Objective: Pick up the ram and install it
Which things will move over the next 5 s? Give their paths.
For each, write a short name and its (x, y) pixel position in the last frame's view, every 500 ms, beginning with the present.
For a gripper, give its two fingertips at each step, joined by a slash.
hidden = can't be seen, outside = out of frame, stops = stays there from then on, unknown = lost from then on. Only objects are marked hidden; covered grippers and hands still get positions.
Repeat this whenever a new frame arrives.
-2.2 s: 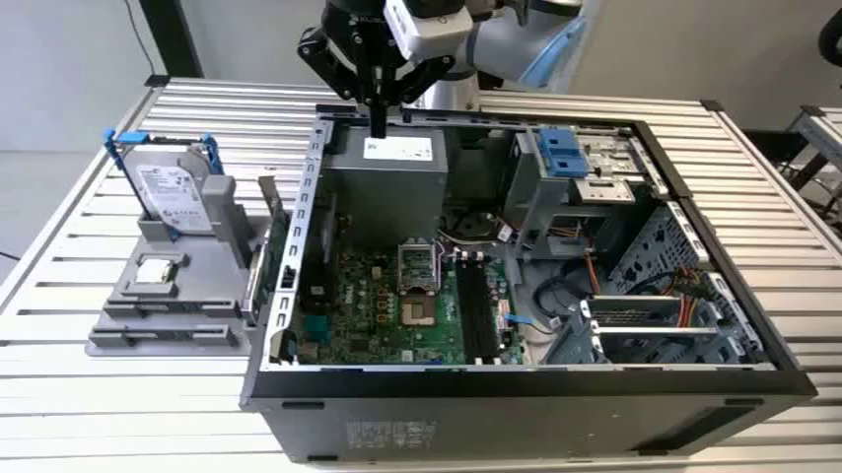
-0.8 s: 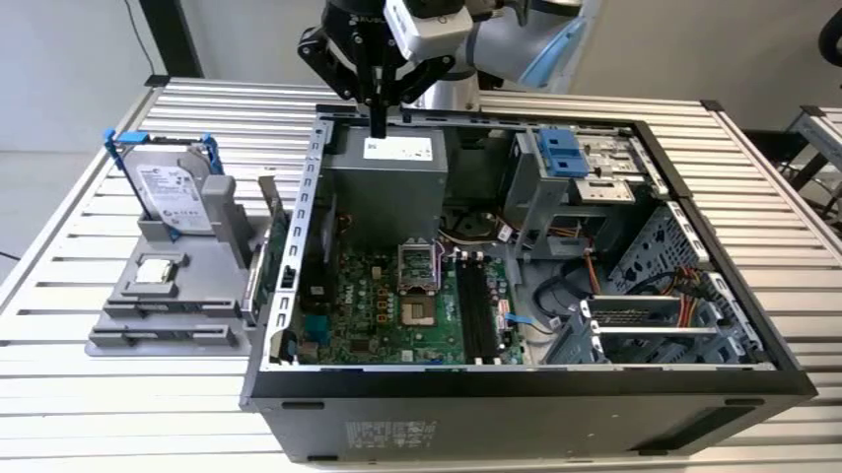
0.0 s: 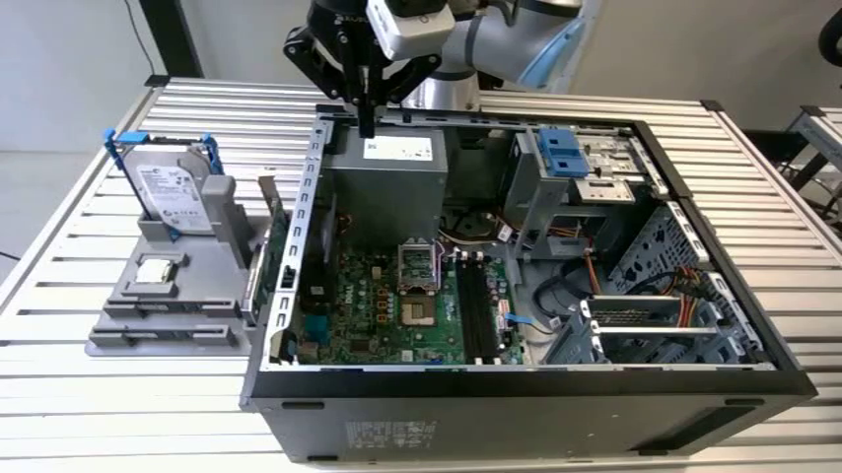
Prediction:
gripper: (367, 133)/(367, 133) (358, 132)/(358, 132) (348, 132)/(348, 132) (339, 132)/(339, 132) (331, 131)/(331, 131) (319, 131)/(319, 131) (303, 131)/(303, 131) (287, 130)/(287, 130) (273, 130)/(273, 130) (260, 129)/(260, 129) (247, 129)/(247, 129)

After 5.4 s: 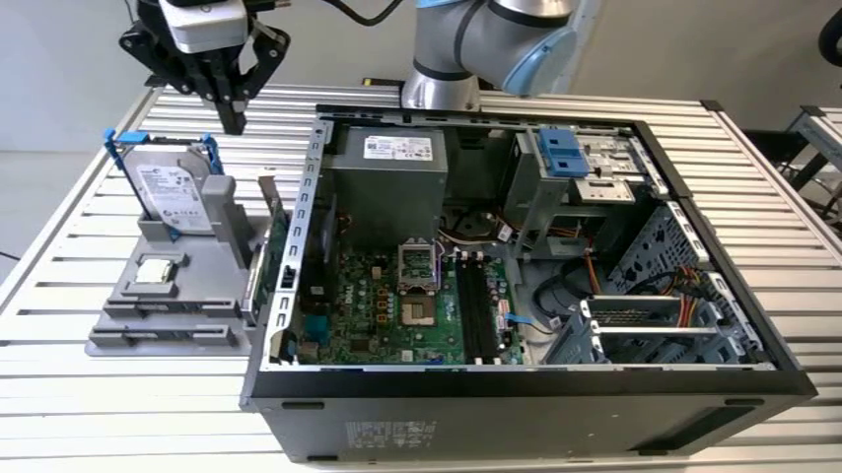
gripper: (238, 129)/(238, 129) (228, 128)/(228, 128) (217, 128)/(217, 128) (206, 127)/(206, 127) (197, 127)/(197, 127) (184, 127)/(184, 127) (169, 126)/(169, 126) (152, 126)/(152, 126) (141, 125)/(141, 125) (134, 125)/(134, 125) (130, 125)/(130, 125)

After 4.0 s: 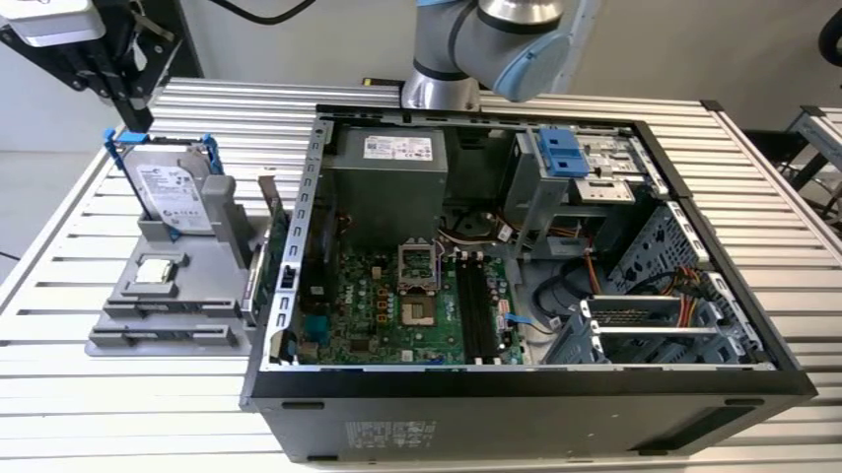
gripper: (141, 125)/(141, 125) (134, 125)/(134, 125) (130, 125)/(130, 125) (128, 128)/(128, 128) (122, 138)/(122, 138) (114, 151)/(114, 151) (107, 163)/(107, 163) (100, 173)/(100, 173) (94, 180)/(94, 180) stops

